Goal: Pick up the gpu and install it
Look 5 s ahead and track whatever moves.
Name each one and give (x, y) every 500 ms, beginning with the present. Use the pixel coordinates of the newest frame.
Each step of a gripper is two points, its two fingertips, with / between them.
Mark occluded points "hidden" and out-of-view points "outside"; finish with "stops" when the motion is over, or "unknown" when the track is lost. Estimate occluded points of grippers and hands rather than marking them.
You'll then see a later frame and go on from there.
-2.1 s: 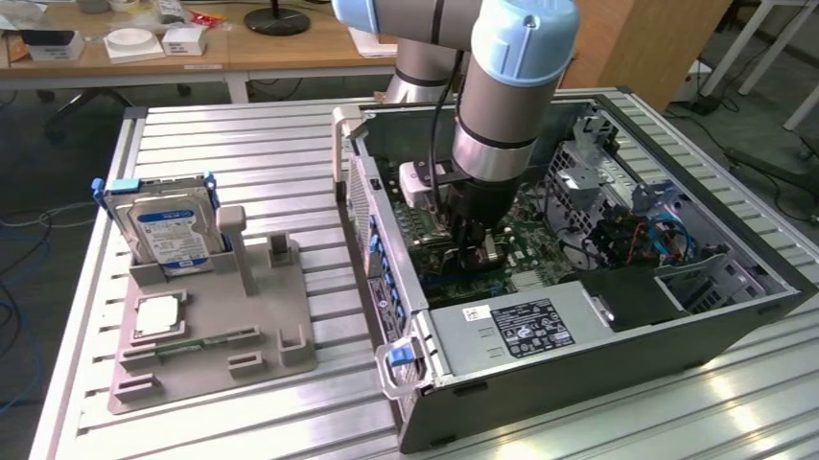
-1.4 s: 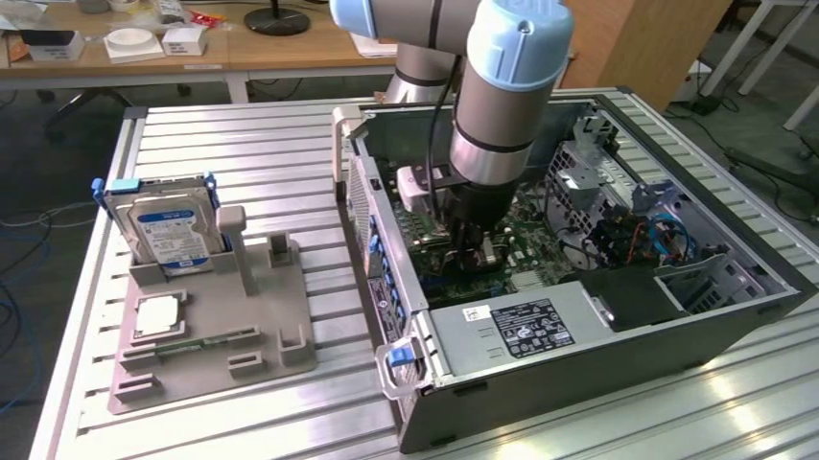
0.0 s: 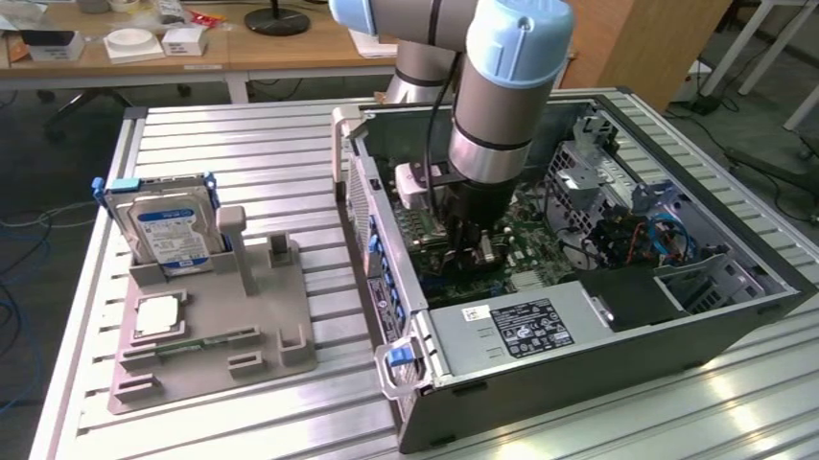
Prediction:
gripper: (453, 261)/(459, 275) (455, 254)/(461, 269) (457, 248)/(463, 263) (459, 242)/(465, 257) (460, 236)/(467, 251) (462, 230)/(469, 245) (463, 232)/(468, 243) stops

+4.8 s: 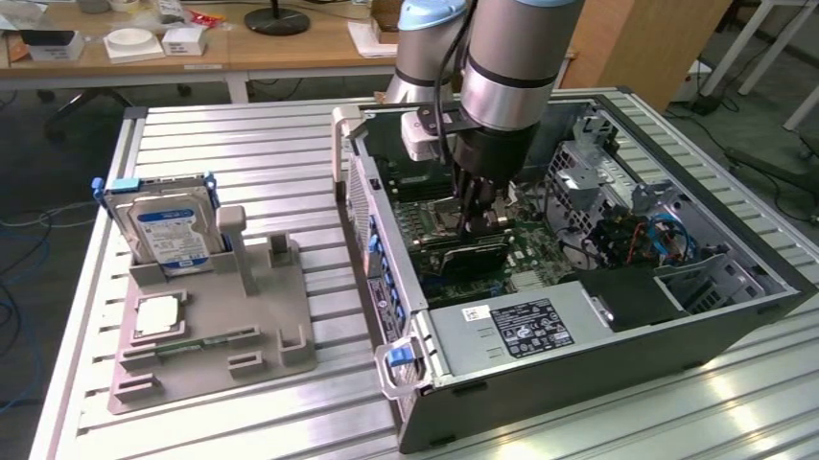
gripper: (465, 238)/(465, 238) (460, 239)/(460, 239) (448, 240)/(448, 240) (436, 241)/(436, 241) (424, 241)/(424, 241) (411, 240)/(411, 241) (400, 239)/(400, 239) (397, 239)/(397, 239) (401, 239)/(401, 239) stops

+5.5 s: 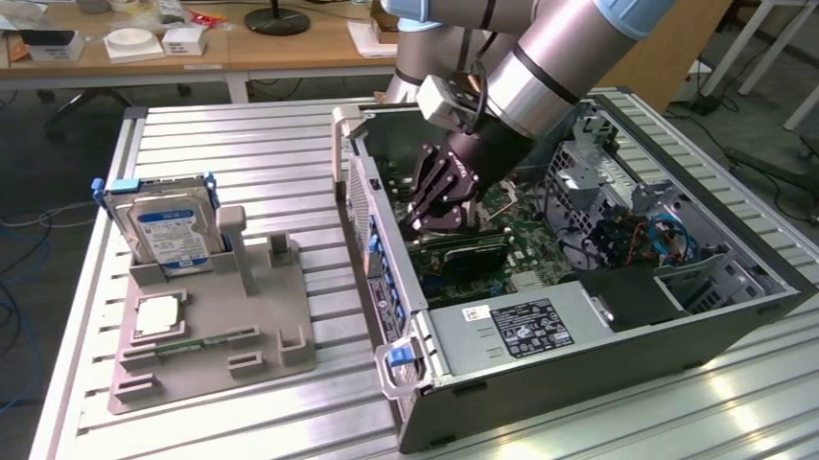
gripper: (404, 239)/(404, 239) (404, 239)/(404, 240) (403, 241)/(403, 241) (402, 242)/(402, 242) (403, 244)/(403, 244) (410, 243)/(410, 243) (412, 250)/(412, 250) (415, 258)/(415, 258) (411, 260)/(411, 260) stops

